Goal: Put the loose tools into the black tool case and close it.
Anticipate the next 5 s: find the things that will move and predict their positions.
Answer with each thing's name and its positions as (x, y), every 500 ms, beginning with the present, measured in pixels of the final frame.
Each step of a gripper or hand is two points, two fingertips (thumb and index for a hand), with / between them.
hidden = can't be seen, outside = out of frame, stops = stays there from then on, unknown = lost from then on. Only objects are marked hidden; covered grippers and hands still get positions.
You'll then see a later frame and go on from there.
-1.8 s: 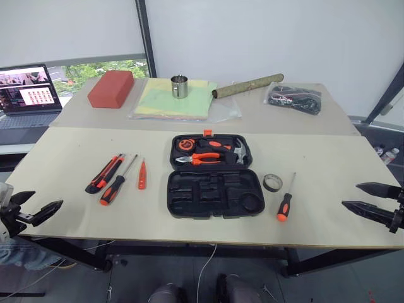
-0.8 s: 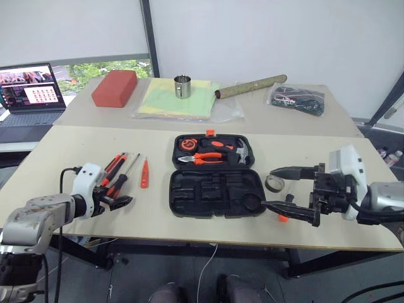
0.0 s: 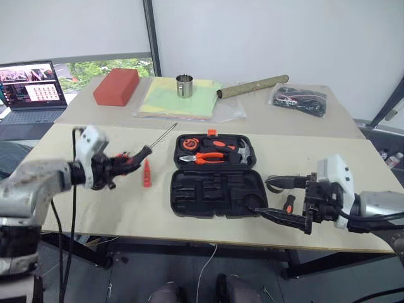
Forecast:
black and orange screwdriver: (145, 151) (202, 167) (204, 170) (207, 172) (209, 174) stops
orange voltage tester pen: (147, 173) (148, 172) (150, 172) (152, 171) (153, 171) (155, 171) (156, 171) (156, 171) (156, 171) (156, 172) (152, 172)
orange and black utility knife: (111, 171) (111, 170) (113, 170) (114, 169) (115, 168) (117, 168) (118, 167) (118, 167) (119, 167) (118, 168) (114, 169)
left gripper: (137, 159)/(141, 165) (199, 166)/(199, 172) (203, 167)/(204, 174) (208, 168)/(209, 175) (210, 167)/(211, 173) (211, 168)/(212, 171) (213, 167)/(214, 170) (213, 169)/(215, 172) (216, 171)/(217, 174) (216, 172)/(217, 175) (214, 156)/(215, 167)
right gripper: (264, 181)/(254, 210) (271, 179)/(258, 205) (274, 179)/(258, 204) (276, 179)/(259, 202) (276, 179)/(259, 201) (276, 179)/(258, 200) (275, 179)/(257, 200) (274, 179)/(255, 200) (274, 179)/(255, 200) (280, 180)/(261, 200) (300, 181)/(277, 196)

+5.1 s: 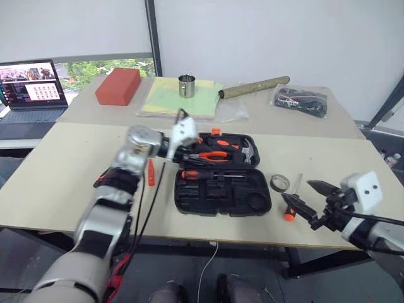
black and orange screwdriver: (294, 199) (294, 198) (292, 169) (257, 163) (233, 179) (230, 182) (228, 183) (226, 184) (233, 184) stops
left gripper: (213, 150)/(214, 164) (201, 163)/(199, 191) (192, 163)/(191, 189) (182, 166)/(181, 191) (179, 166)/(180, 192) (179, 164)/(180, 189) (180, 161)/(182, 186) (143, 167)/(152, 187) (121, 173)/(139, 181) (135, 170)/(151, 176) (140, 171)/(150, 175)
right gripper: (306, 182)/(282, 194) (305, 208)/(282, 209) (301, 176)/(285, 179) (265, 163)/(258, 172) (244, 172)/(239, 181) (234, 168)/(230, 181) (227, 177)/(224, 183) (228, 160)/(223, 168) (231, 159)/(220, 181) (237, 163)/(222, 187) (239, 161)/(223, 186)

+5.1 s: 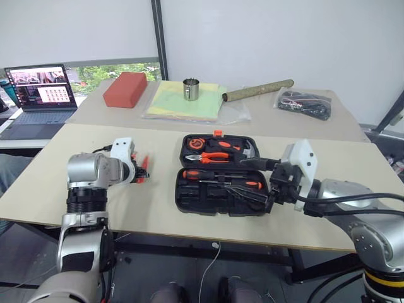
orange voltage tester pen: (144, 170) (172, 148) (203, 187) (205, 187) (205, 186) (203, 186) (204, 186) (200, 186) (205, 186) stops
orange and black utility knife: (118, 170) (114, 169) (113, 169) (117, 168) (117, 168) (115, 168) (117, 168) (112, 170) (119, 167) (132, 163) (175, 149)
left gripper: (140, 171)/(149, 175) (167, 150)/(169, 154) (195, 183)/(194, 189) (198, 184)/(196, 191) (207, 168)/(206, 179) (210, 181)/(211, 184) (207, 181)/(207, 184) (140, 162)/(151, 170) (94, 166)/(115, 176) (123, 161)/(137, 171) (162, 150)/(166, 162)
right gripper: (239, 161)/(223, 186) (250, 183)/(238, 210) (253, 186)/(239, 211) (257, 181)/(239, 206) (257, 181)/(239, 206) (256, 182)/(239, 205) (257, 181)/(239, 203) (239, 163)/(225, 189) (226, 166)/(216, 194) (229, 171)/(221, 200) (244, 182)/(237, 211)

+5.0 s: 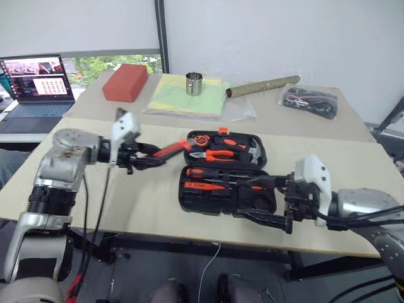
orange and black utility knife: (175, 149) (197, 178) (207, 192) (214, 201) (216, 201) (219, 201) (222, 200) (224, 200) stops
left gripper: (162, 150)/(166, 162) (192, 169)/(193, 183) (207, 178)/(206, 191) (210, 188)/(210, 192) (205, 187)/(205, 192) (200, 186)/(199, 191) (210, 194)/(208, 199) (215, 198)/(213, 202) (215, 192)/(212, 201) (212, 175)/(208, 196) (211, 166)/(205, 193)
right gripper: (244, 182)/(237, 211) (254, 183)/(242, 211) (257, 181)/(242, 207) (260, 180)/(242, 205) (260, 181)/(244, 206) (261, 183)/(245, 208) (261, 183)/(245, 207) (262, 185)/(246, 209) (268, 182)/(251, 205) (284, 177)/(266, 196) (295, 173)/(277, 188)
person's hand: outside outside outside outside outside outside (18, 95)/(23, 97) (25, 92)/(29, 97) (28, 92)/(32, 96) outside outside

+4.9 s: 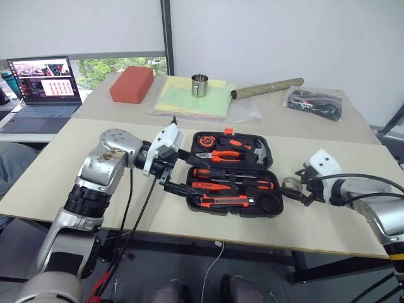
black and orange screwdriver: (244, 184) (244, 184) (244, 183) (244, 183) (245, 183) (249, 184) (250, 185) (251, 187) (246, 186) stops
roll of black tape: (292, 186) (292, 186) (292, 185) (292, 185) (292, 185) (295, 186) (297, 187) (300, 190) (294, 186) (294, 186) (296, 184)
left gripper: (210, 165)/(204, 193) (212, 170)/(210, 192) (220, 178)/(219, 194) (230, 188)/(229, 197) (238, 189)/(236, 194) (242, 195)/(240, 200) (244, 191)/(243, 196) (245, 196)/(244, 200) (234, 172)/(233, 186) (222, 167)/(213, 191) (223, 168)/(214, 193)
right gripper: (295, 173)/(276, 189) (295, 171)/(278, 185) (286, 177)/(274, 187) (274, 185)/(268, 190) (268, 191)/(265, 194) (268, 194)/(265, 197) (268, 196)/(266, 199) (271, 195)/(268, 198) (299, 188)/(289, 197) (300, 179)/(285, 199) (296, 181)/(291, 188)

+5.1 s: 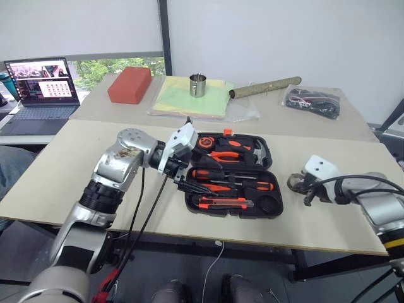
black and orange screwdriver: (221, 175) (223, 175) (223, 175) (223, 175) (221, 177) (216, 182) (215, 184) (205, 181) (210, 181) stops
black and orange screwdriver: (244, 185) (246, 186) (247, 186) (247, 186) (245, 188) (241, 193) (239, 194) (228, 188) (234, 189) stops
orange voltage tester pen: (212, 187) (214, 187) (215, 187) (215, 187) (212, 189) (206, 194) (206, 197) (196, 194) (201, 194) stops
orange and black utility knife: (224, 203) (226, 203) (227, 203) (227, 203) (224, 206) (218, 212) (217, 214) (208, 208) (213, 210) stops
roll of black tape: (297, 183) (269, 191) (271, 205) (270, 204) (268, 208) (263, 215) (263, 216) (252, 207) (258, 210) stops
black tool case: (233, 176) (235, 176) (235, 176) (235, 176) (233, 178) (227, 184) (226, 185) (216, 181) (221, 181) stops
left gripper: (223, 168)/(214, 193) (215, 175)/(208, 202) (215, 175)/(207, 201) (194, 167)/(191, 185) (172, 175)/(172, 180) (178, 190)/(177, 195) (177, 189)/(177, 193) (184, 162)/(184, 166) (173, 147)/(183, 153) (182, 149)/(187, 155) (181, 147)/(186, 155)
right gripper: (295, 182)/(292, 186) (267, 195)/(264, 200) (265, 202)/(259, 225) (278, 182)/(262, 199) (288, 182)/(287, 185) (278, 199)/(276, 204) (279, 191)/(278, 194) (283, 167)/(282, 169) (275, 150)/(263, 154) (257, 151)/(252, 155) (258, 148)/(253, 153)

